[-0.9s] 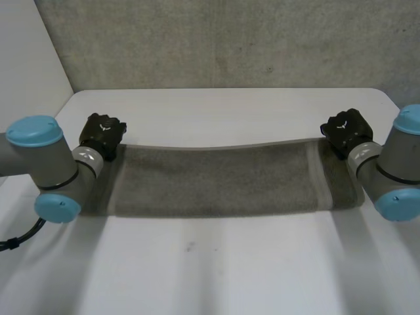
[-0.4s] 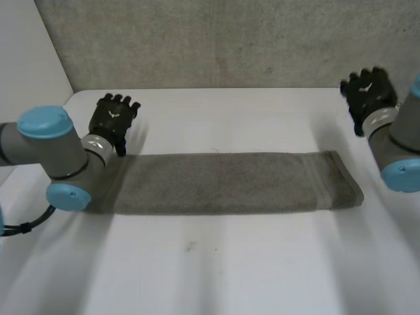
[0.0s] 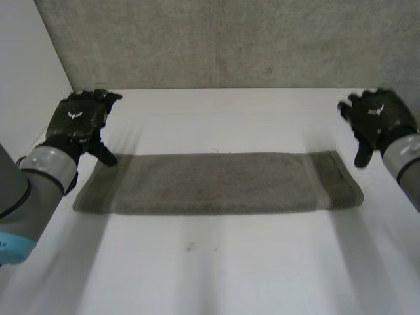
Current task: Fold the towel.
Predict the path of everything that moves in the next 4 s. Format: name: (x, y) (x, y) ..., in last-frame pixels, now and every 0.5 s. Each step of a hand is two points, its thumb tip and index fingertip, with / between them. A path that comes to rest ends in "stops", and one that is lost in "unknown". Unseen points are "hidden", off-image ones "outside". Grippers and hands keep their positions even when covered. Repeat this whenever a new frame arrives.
gray towel: (219, 183) (219, 183) (277, 191) (268, 190) (249, 192) (241, 193) (245, 195) (231, 193) (227, 197)
left hand: (115, 163)/(121, 96) (114, 188)/(117, 123) (119, 182)/(124, 113) (157, 131)/(175, 46) (158, 136)/(175, 54) (162, 150)/(179, 74) (164, 157)/(181, 86) (162, 151)/(178, 77) (174, 157)/(186, 84)
right hand: (359, 165)/(340, 105) (348, 207)/(335, 179) (416, 188)/(413, 168) (322, 128)/(303, 108) (257, 175)/(228, 134) (286, 211)/(267, 178) (310, 217)/(300, 191) (228, 208)/(212, 185) (250, 190)/(233, 140)

